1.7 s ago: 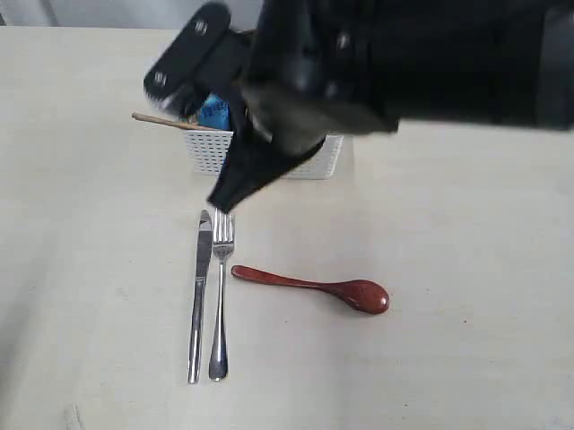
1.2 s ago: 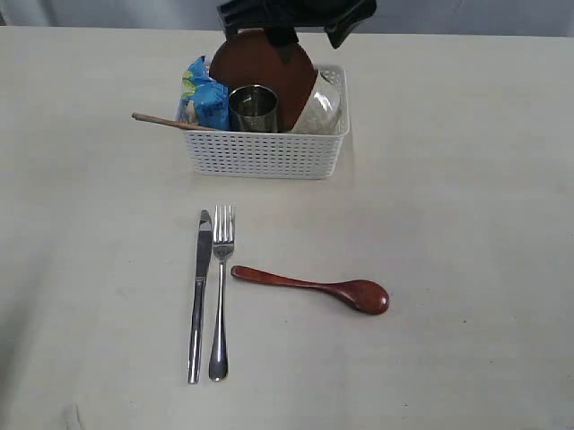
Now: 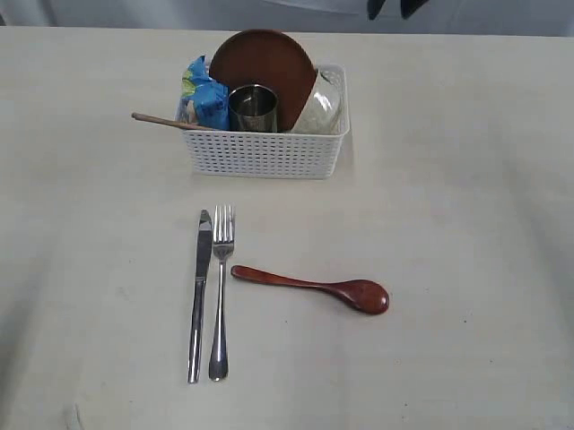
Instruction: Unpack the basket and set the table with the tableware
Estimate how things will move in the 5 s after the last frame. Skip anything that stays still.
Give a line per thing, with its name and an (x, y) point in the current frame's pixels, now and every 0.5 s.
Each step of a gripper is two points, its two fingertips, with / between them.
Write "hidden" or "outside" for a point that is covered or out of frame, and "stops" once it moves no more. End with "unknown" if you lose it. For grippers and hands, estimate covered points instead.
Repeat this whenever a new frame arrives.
white perforated basket: (264, 125) (264, 125) (264, 125) (264, 125) (264, 125) (264, 125) (264, 125) (264, 125) (261, 132) (262, 139) (281, 132)
brown plate: (262, 82) (262, 82) (262, 82) (262, 82) (262, 82) (262, 82) (262, 82) (262, 83) (249, 90) (237, 97) (252, 97)
steel cup: (253, 111) (253, 111) (253, 111) (253, 111) (253, 111) (253, 111) (253, 111) (253, 111) (249, 121) (249, 130) (268, 127)
blue snack packet: (205, 99) (205, 99) (205, 99) (205, 99) (205, 99) (205, 99) (205, 99) (205, 99) (200, 106) (199, 113) (218, 111)
white ceramic bowl: (315, 107) (315, 107) (315, 107) (315, 107) (315, 107) (315, 107) (315, 108) (315, 110) (312, 112) (311, 110) (324, 85)
wooden chopstick: (220, 132) (220, 132) (220, 132) (220, 132) (220, 132) (220, 132) (220, 132) (220, 132) (215, 138) (217, 145) (242, 173)
wooden chopstick: (222, 133) (222, 133) (222, 133) (222, 133) (222, 133) (222, 133) (222, 133) (222, 133) (225, 139) (240, 147) (291, 159)
robot's right gripper: (362, 13)/(396, 13) outside outside outside (311, 71)/(354, 57) (285, 82)/(323, 70) (298, 101)/(333, 87) (304, 114)/(336, 98) (313, 106)/(334, 95) (324, 98)/(329, 95) (345, 51)/(349, 47)

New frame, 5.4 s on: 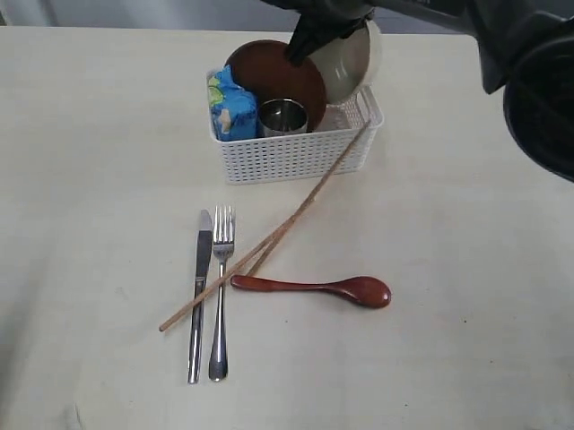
brown plate: (275, 89) (290, 86) stops
white ceramic bowl: (343, 60) (401, 27) (441, 109) (395, 218) (391, 226) (395, 231) stops
wooden chopstick: (309, 198) (320, 231) (320, 231) (320, 231) (320, 231) (320, 231) (320, 231) (320, 231) (320, 231) (323, 234) (325, 237)
robot's right gripper: (363, 18)/(367, 13) outside (487, 109)/(493, 109) (440, 221)/(446, 222) (434, 231)/(439, 232) (420, 240)/(463, 242) (361, 255)/(390, 222) (279, 315)/(296, 270) (269, 315)/(282, 273) (264, 296)/(273, 265) (270, 300)/(275, 278)

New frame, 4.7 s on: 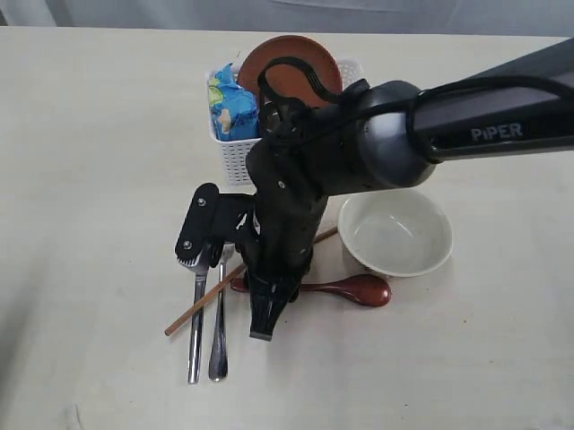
red-brown wooden spoon: (315, 288) (316, 295) (326, 292) (324, 241) (334, 202) (344, 188) (349, 202) (355, 215) (357, 220) stops
robot's right gripper: (268, 303)/(274, 271) (272, 299)/(275, 285) (278, 295)/(281, 281) (269, 253)/(272, 237) (294, 169)/(299, 155) (304, 190)/(310, 178) (307, 209)/(312, 197) (304, 220)/(316, 191) (286, 180)/(302, 148) (211, 322)/(211, 277) (191, 337)/(188, 296)

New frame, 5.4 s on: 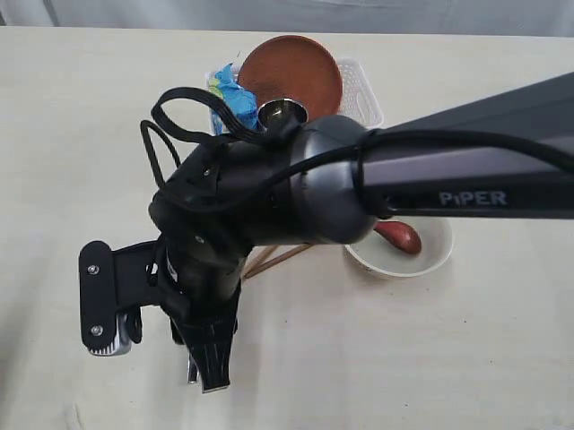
white ceramic bowl: (395, 231) (396, 231) (406, 235) (413, 237) hidden (413, 237) stops
wooden chopstick: (245, 271) (254, 282) (267, 294) (257, 292) hidden (335, 241) (367, 237) (387, 234) (402, 232) (411, 230) (411, 230)
wooden chopstick: (326, 237) (328, 246) (334, 255) (339, 259) stops
red-brown wooden spoon: (357, 220) (358, 220) (366, 229) (372, 235) hidden (375, 229) stops
robot's right gripper: (198, 335)/(193, 296) (206, 340)/(200, 303) (207, 319)/(206, 312) (202, 319)/(201, 312) (163, 291)/(159, 283) (302, 249)/(298, 242) (326, 258)/(323, 252) (338, 241)/(336, 234) (341, 248)/(339, 241) (343, 262)/(331, 223) (285, 272)/(286, 231)

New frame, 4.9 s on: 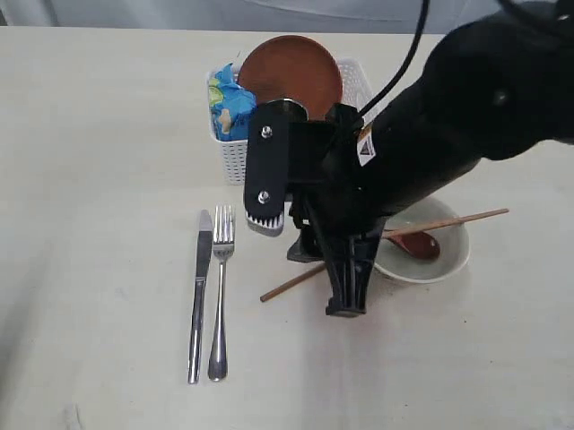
white ceramic bowl: (413, 237) (413, 237) (413, 237) (414, 239) (420, 247) (427, 254) (432, 261) stops
wooden chopstick: (411, 230) (411, 230) (411, 230) (411, 231) (415, 236) (418, 241) (421, 245) stops
wooden chopstick: (339, 259) hidden (339, 259) (339, 259) (338, 258) (336, 257) (331, 251) (311, 223) (302, 184) (374, 160) (462, 270)
red-brown wooden spoon: (375, 229) (375, 229) (375, 229) (376, 231) (381, 239) (386, 246) (390, 253) stops
robot's right gripper: (298, 258)/(299, 214) (270, 330)/(264, 288) (278, 324)/(269, 289) (277, 313)/(267, 280) (282, 309)/(270, 277) (272, 293)/(270, 287) (256, 285)/(254, 280) (213, 266)/(210, 261) (206, 227)/(203, 222) (266, 190)/(264, 184) (356, 280)/(355, 274)

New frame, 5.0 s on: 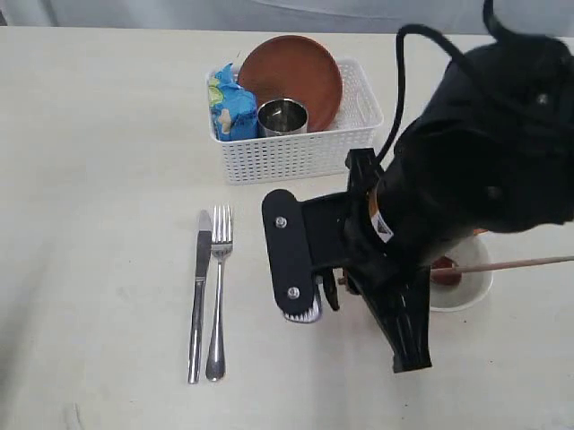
wooden chopstick: (462, 270) (430, 266) hidden hidden hidden hidden hidden hidden (424, 252) stops
robot's right gripper: (356, 280)/(355, 274) (337, 276)/(335, 271) (338, 276)/(336, 270) (341, 278)/(339, 273) (341, 281)/(339, 274) (339, 265)/(335, 232) (472, 234)/(504, 222) (509, 281)/(543, 279) (557, 279)/(557, 279) (510, 279)/(510, 279) (492, 272)/(492, 272)

